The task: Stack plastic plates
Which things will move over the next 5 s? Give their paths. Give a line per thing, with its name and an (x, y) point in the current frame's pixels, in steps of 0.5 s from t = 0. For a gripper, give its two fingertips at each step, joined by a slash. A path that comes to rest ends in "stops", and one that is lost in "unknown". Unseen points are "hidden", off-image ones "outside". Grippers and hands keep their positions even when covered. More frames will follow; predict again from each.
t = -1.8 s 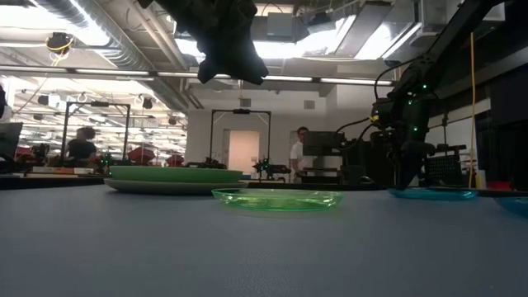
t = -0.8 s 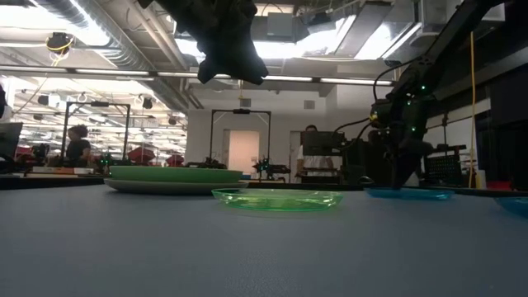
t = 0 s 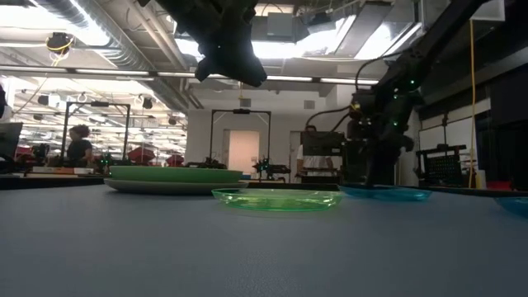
translucent blue plate: (384, 193) (361, 190) (337, 186) (327, 184) (321, 181) (317, 179) (316, 179) (316, 180) (316, 179) (317, 179) (314, 173)
robot's left gripper: (260, 84)/(265, 79) (258, 87)/(263, 83) (271, 124)/(278, 121) (282, 154)/(288, 151) (278, 156)/(285, 154) (273, 158)/(280, 156) (272, 163)/(279, 161) (274, 172)/(281, 169) (276, 178)/(280, 176) (278, 177)/(279, 177) (278, 173)/(278, 173)
robot's right gripper: (367, 188)/(367, 188) (341, 180)/(341, 180) (330, 177)/(330, 177) (323, 172)/(323, 172) (318, 168)/(318, 168) (312, 163)/(312, 163) (312, 163)/(312, 163) (312, 163)/(312, 163) (312, 163)/(312, 163) (312, 163)/(312, 163) (314, 155)/(314, 155)

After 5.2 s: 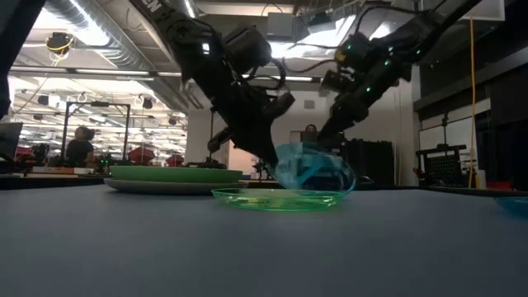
translucent blue plate: (313, 169) (282, 140) (232, 120) (208, 146) (193, 157) (190, 158) (191, 164) hidden hidden hidden hidden
robot's left gripper: (276, 162)/(276, 162) (250, 129)/(250, 129) (205, 113)/(205, 113) (184, 134)/(184, 134) (171, 147)/(171, 147) (168, 149)/(169, 149) (167, 150)/(171, 149) (165, 150)/(171, 149) (176, 149)/(181, 147) (199, 143)/(205, 140) (237, 124)/(242, 120)
robot's right gripper: (318, 140)/(318, 140) (348, 113)/(347, 115) stops

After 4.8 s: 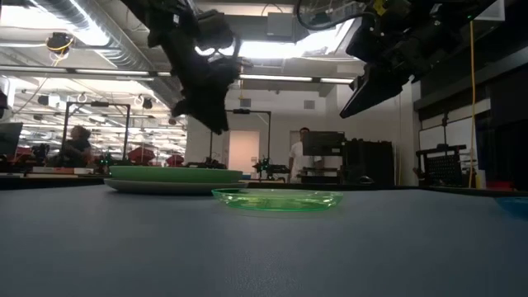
robot's left gripper: (221, 134)/(226, 131) (260, 104)/(265, 99) (274, 82)/(279, 76) (274, 82)/(279, 76) (275, 128)/(280, 124) (270, 160)/(275, 158) (266, 181)/(271, 179) (260, 198)/(265, 197) stops
robot's right gripper: (346, 114)/(342, 116) (355, 97)/(351, 100) (374, 89)/(370, 92) stops

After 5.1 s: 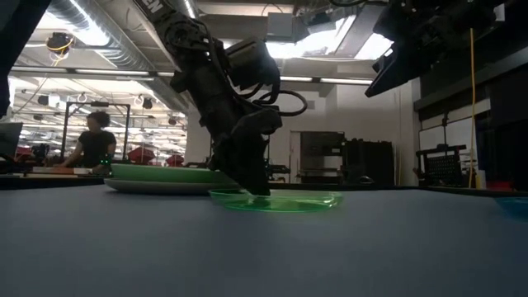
translucent green plate: (276, 200) (286, 196) (282, 162) (263, 142) (222, 146) (197, 150) (196, 155) (195, 159) (195, 159) (196, 160) (197, 163)
robot's left gripper: (260, 202)/(263, 200) (262, 201)/(262, 201) (264, 163)/(264, 163) (246, 121)/(246, 121) (201, 132)/(201, 132) (183, 140)/(183, 140) (182, 150)/(182, 150) (182, 151)/(182, 151) (184, 150)/(184, 150) stops
robot's right gripper: (373, 93)/(369, 96) (373, 93)/(369, 95) (364, 83)/(360, 86) stops

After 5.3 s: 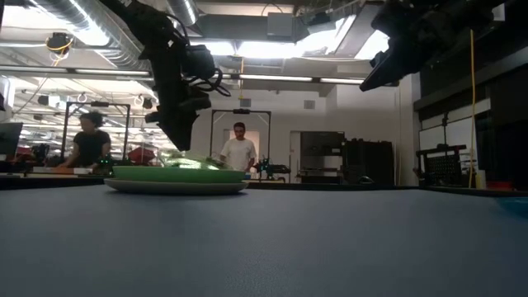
robot's left gripper: (183, 151)/(187, 150) (180, 149)/(185, 150) (207, 142)/(212, 142) (241, 125)/(245, 123) (246, 118)/(251, 115) (247, 117)/(251, 114) (248, 116)/(252, 113) (249, 115)/(254, 112) stops
robot's right gripper: (367, 86)/(363, 89) (378, 97)/(373, 100) (385, 95)/(380, 99) (411, 104)/(405, 111) (435, 101)/(426, 108) (477, 95)/(462, 103) (476, 108)/(461, 113) (490, 143)/(472, 146) (500, 174)/(479, 174) (512, 209)/(488, 208) outside/(502, 222)

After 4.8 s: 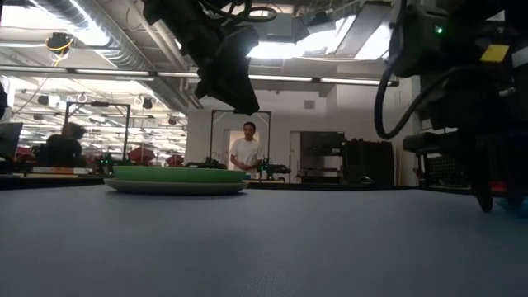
translucent blue plate: (518, 206) (518, 206) (518, 206) (519, 209) (519, 208) (494, 205) (433, 196) (349, 180) (311, 172) (300, 168) (296, 167)
robot's left gripper: (252, 113)/(257, 110) (253, 113)/(257, 110) (253, 113)/(257, 110) (253, 113)/(257, 110) (253, 113)/(257, 109) (253, 112)/(257, 109) (253, 112)/(257, 109) (247, 117)/(252, 113) (226, 128)/(231, 126) (222, 125)/(228, 122) (231, 117)/(238, 115)
robot's right gripper: (518, 219)/(493, 217) outside/(502, 222) outside/(507, 223) (521, 224)/(518, 224) (505, 211)/(505, 211) (450, 201)/(450, 201) (368, 181)/(368, 181) (320, 159)/(320, 159) (312, 153)/(312, 153) (306, 147)/(306, 147) (305, 146)/(305, 146)

